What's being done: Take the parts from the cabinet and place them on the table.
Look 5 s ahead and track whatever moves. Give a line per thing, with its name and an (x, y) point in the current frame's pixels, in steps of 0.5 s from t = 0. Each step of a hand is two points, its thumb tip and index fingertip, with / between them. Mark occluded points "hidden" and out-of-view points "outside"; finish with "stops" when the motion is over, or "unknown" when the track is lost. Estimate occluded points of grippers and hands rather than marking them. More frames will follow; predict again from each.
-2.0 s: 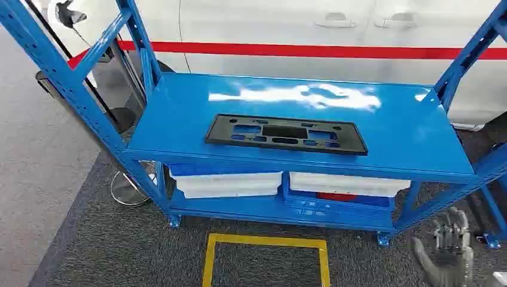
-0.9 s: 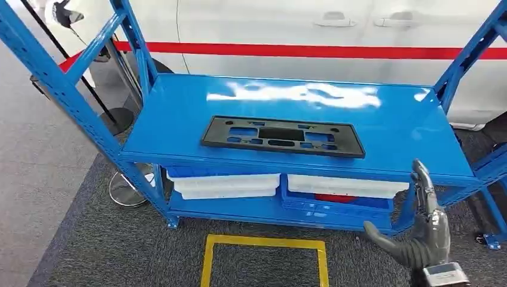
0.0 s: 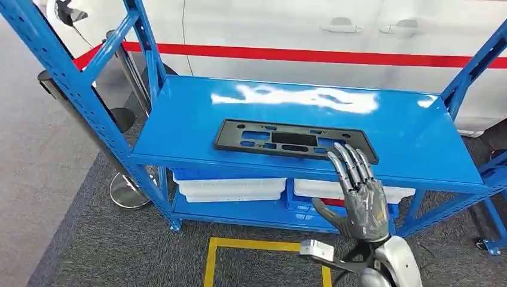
black license plate holder: (296, 141) (295, 142) (310, 143) (304, 145) (313, 147) (314, 148) (312, 149) (308, 148) (310, 149) (306, 146) (298, 151)
right robot hand: (314, 201)/(330, 153) (276, 190)/(269, 149) (265, 178)/(250, 139) (264, 171)/(246, 130) (271, 174)/(254, 133) (279, 178)/(265, 135) (286, 182)/(277, 137) (289, 175)/(283, 131) (290, 170)/(284, 125) (293, 162)/(291, 137) (288, 162)/(282, 142)

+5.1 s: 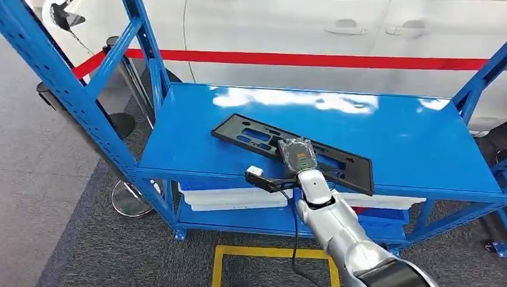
black license plate holder: (296, 153) (286, 103) (373, 99) (433, 143) (436, 176) (428, 182) (389, 174) (352, 170) (328, 170) (309, 169) (297, 169)
right robot hand: (287, 163)/(280, 142) (292, 129)/(301, 110) (366, 137)/(388, 125) (418, 192)/(448, 182) (421, 229)/(456, 220) (410, 241)/(448, 236) (365, 231)/(398, 222) (331, 222)/(357, 209) (313, 217)/(336, 202) (300, 212)/(321, 197) (293, 209)/(312, 194)

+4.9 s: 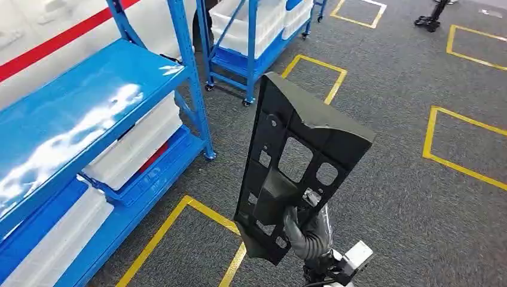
black license plate holder: (295, 168) (309, 172) (333, 173) (350, 176) (357, 177) (358, 175) (355, 174) (353, 174) (350, 173) (342, 174) (342, 167)
right robot hand: (290, 209)/(309, 193) (303, 212)/(324, 197) (323, 215)/(345, 201) (336, 219)/(359, 205) (343, 220)/(366, 206) (343, 219)/(366, 206) (341, 219)/(364, 205) (340, 218)/(362, 204) (338, 215)/(360, 203) (334, 211)/(354, 200) (337, 202)/(354, 190)

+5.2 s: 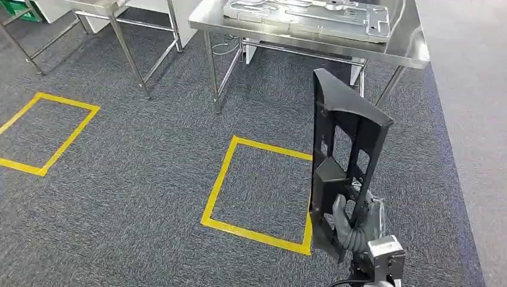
black license plate holder: (345, 163) (352, 124) (348, 108) (351, 112) (356, 115) (356, 96) (353, 65) (351, 52) (345, 50) (348, 49) (356, 61)
right robot hand: (341, 197)/(356, 184) (352, 152)/(369, 140) (352, 130)/(370, 119) (356, 131)/(372, 119) (363, 133)/(378, 121) (363, 114)/(378, 100) (357, 82)/(374, 66) (356, 66)/(372, 48) (350, 61)/(366, 42) (351, 61)/(368, 42) (360, 73)/(375, 55)

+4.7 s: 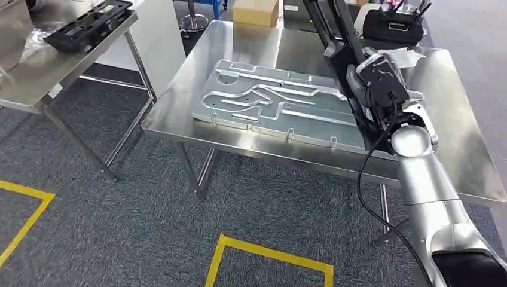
black license plate holder: (347, 54) (363, 65) (362, 77) (348, 91) (317, 110) (293, 133) (286, 147) (286, 150) (288, 150) stops
right robot hand: (351, 67)/(367, 50) (365, 77)/(381, 59) (364, 91)/(378, 73) (351, 106)/(362, 87) (317, 121)/(324, 101) (289, 137)/(289, 119) (277, 152)/(272, 132) (276, 159)/(268, 134) (283, 160)/(276, 126) (290, 160)/(283, 118) (322, 163)/(357, 106)

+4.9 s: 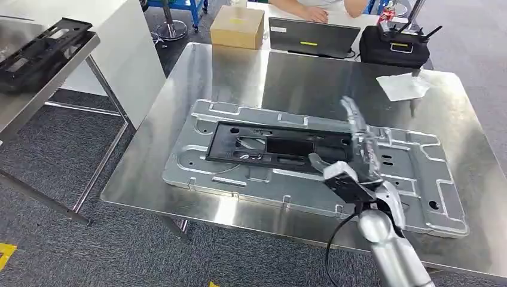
black license plate holder: (292, 150) (292, 151) (301, 151) (313, 143) (351, 138) (387, 134) (428, 132) (464, 131) (491, 137) hidden hidden
right robot hand: (311, 156)/(344, 100) (365, 188)/(409, 129) (415, 218)/(443, 158) (408, 220)/(434, 166) (399, 217)/(425, 168) (397, 216)/(424, 170) (386, 218)/(412, 173) (355, 231)/(378, 198) outside outside outside

